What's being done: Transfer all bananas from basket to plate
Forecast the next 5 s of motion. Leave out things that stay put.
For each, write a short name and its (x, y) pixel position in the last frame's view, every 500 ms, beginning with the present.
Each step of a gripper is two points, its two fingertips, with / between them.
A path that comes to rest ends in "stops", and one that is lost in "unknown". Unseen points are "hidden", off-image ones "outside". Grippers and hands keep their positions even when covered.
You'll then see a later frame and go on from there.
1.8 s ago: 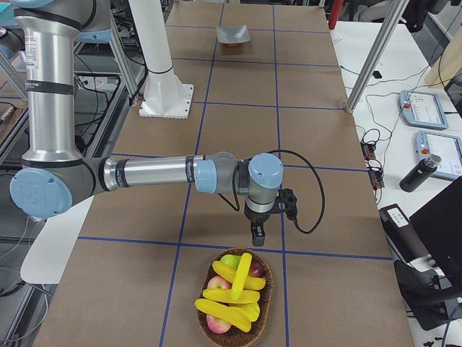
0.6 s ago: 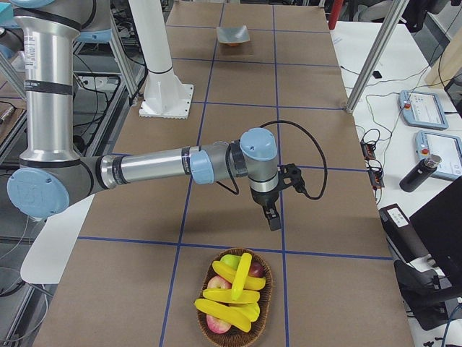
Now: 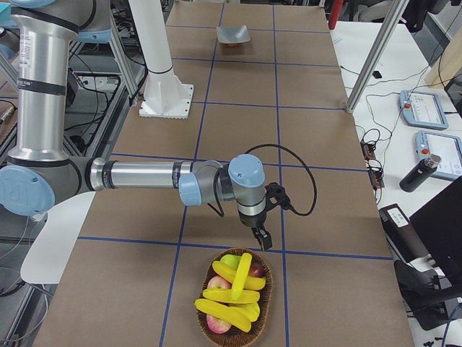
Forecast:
yellow banana: (241, 275) (241, 275) (242, 275) (244, 275) (247, 274) (260, 266) (282, 233) (301, 197) (300, 142) (292, 106) (283, 82)
robot's left gripper: outside outside outside outside outside outside outside outside outside (275, 7)/(268, 10) (270, 21)/(266, 19)
robot's right gripper: (251, 225)/(264, 246) (235, 251)/(257, 266) (235, 263)/(258, 276) (240, 270)/(251, 276) (244, 266)/(255, 272) (259, 260)/(270, 267) (285, 242)/(293, 251) (301, 194)/(305, 203) (300, 136)/(301, 145) (292, 94)/(290, 102) (278, 68)/(276, 76)

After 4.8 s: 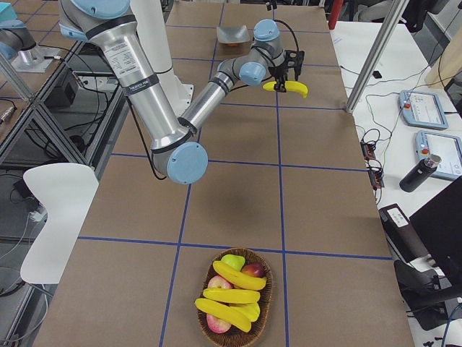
yellow banana: (286, 87) (278, 72) (270, 57) (265, 48) (263, 44) (261, 40) (260, 36) (259, 37) (258, 37) (252, 35) (243, 30)
robot's left gripper: (273, 15)/(268, 15) (265, 26)/(261, 23) (256, 32)/(252, 26) (249, 34)/(245, 27) (247, 36)/(243, 29) (247, 36)/(242, 29) (246, 38)/(242, 32) (245, 37)/(243, 34) (245, 38)/(243, 35) (239, 37)/(237, 35) (231, 32)/(228, 32)
robot's right gripper: (283, 77)/(281, 85) (272, 57)/(269, 65) (266, 46)/(262, 54) (265, 44)/(261, 51) (263, 39)/(259, 47) (260, 34)/(256, 42) (259, 31)/(255, 39) (260, 32)/(257, 41) (262, 25)/(256, 44) (267, 44)/(261, 63) (273, 74)/(269, 91)

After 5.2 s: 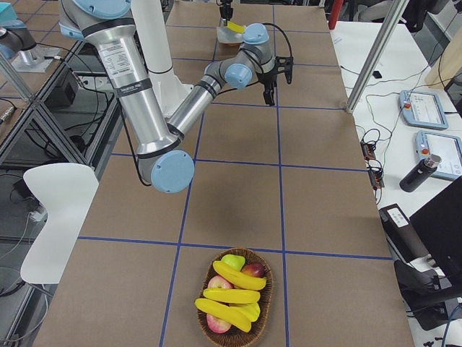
robot's left gripper: (228, 29)/(225, 29) (229, 29)/(226, 30) (230, 30)/(225, 31) (232, 25)/(224, 26) (240, 20)/(231, 19) (241, 19)/(232, 19) (241, 18)/(233, 18) (242, 18)/(234, 18) stops
robot's right gripper: (275, 87)/(272, 104) (280, 123)/(284, 140) (280, 155)/(289, 174) (275, 183)/(286, 204) (261, 215)/(271, 239) (254, 258)/(261, 286) (251, 292)/(251, 323) (246, 301)/(240, 330) (231, 313)/(220, 341) (232, 318)/(220, 342) (236, 319)/(229, 333)

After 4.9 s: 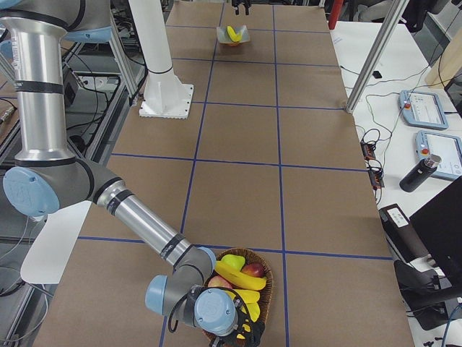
yellow banana: (225, 320) (251, 295) (277, 271) (290, 226) (294, 163) (296, 102) (285, 83) (273, 65) (262, 46) (259, 41) (257, 39)
robot's left gripper: (246, 18)/(237, 18) (246, 18)/(237, 18) (247, 19)/(238, 19) (254, 19)/(247, 18) (262, 19)/(256, 17) (268, 24)/(263, 20) (261, 32)/(258, 24) (255, 37)/(250, 29) (249, 41)/(244, 32) (247, 41)/(242, 32) (244, 41)/(240, 34)
robot's right gripper: (235, 319)/(228, 334) (249, 311)/(243, 326) (279, 288)/(273, 303) (307, 215)/(300, 227) (310, 141)/(303, 150) (299, 93)/(293, 102) (283, 67)/(278, 75) (272, 51)/(268, 59) (265, 44)/(261, 52) (262, 38)/(258, 47) (261, 36)/(257, 44)

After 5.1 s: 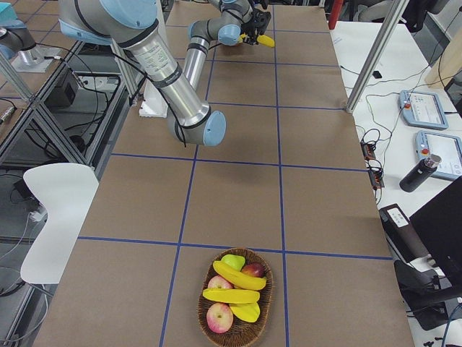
yellow banana: (257, 39) (256, 39) (252, 36) (246, 33) (240, 31) (239, 32) (238, 33) (237, 33) stops
robot's left gripper: (244, 41)/(241, 36) (243, 40)/(240, 36) (243, 41)/(241, 37) (240, 37)/(236, 36) (230, 32)/(225, 32) (226, 32)/(221, 32) (227, 33)/(222, 33) (232, 30)/(220, 31) (240, 29)/(228, 29) (248, 31)/(236, 31) (249, 31)/(237, 32)
robot's right gripper: (261, 36)/(257, 44) (263, 31)/(257, 46) (266, 37)/(260, 56) (274, 61)/(269, 79) (283, 87)/(280, 106) (295, 112)/(295, 132) (301, 129)/(303, 150) (301, 137)/(304, 159) (297, 168)/(303, 191) (267, 218)/(274, 244) (250, 247)/(251, 274)

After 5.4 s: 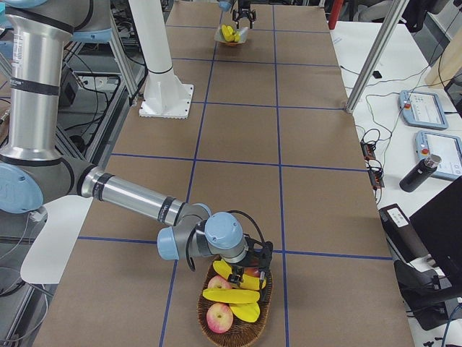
curved yellow banana: (238, 278) (238, 278) (238, 278) (239, 275) (242, 271) (247, 264) (255, 254) (272, 237) (293, 216) (301, 159) (308, 108)
robot's left gripper: (250, 31)/(237, 32) (250, 31)/(238, 32) (251, 31)/(238, 32) (252, 32)/(240, 32) (252, 32)/(240, 33) (253, 32)/(240, 33) (253, 33)/(240, 33) (255, 33)/(244, 33) (261, 33)/(253, 31) (268, 34)/(263, 31) (264, 42)/(263, 36)
robot's right gripper: (247, 254)/(241, 279) (245, 259)/(235, 281) (245, 258)/(235, 279) (242, 261)/(232, 282) (241, 262)/(234, 278) (242, 263)/(238, 274) (249, 254)/(246, 266) (271, 234)/(268, 245) (300, 196)/(297, 206) (307, 143)/(304, 152) (305, 103)/(301, 112)

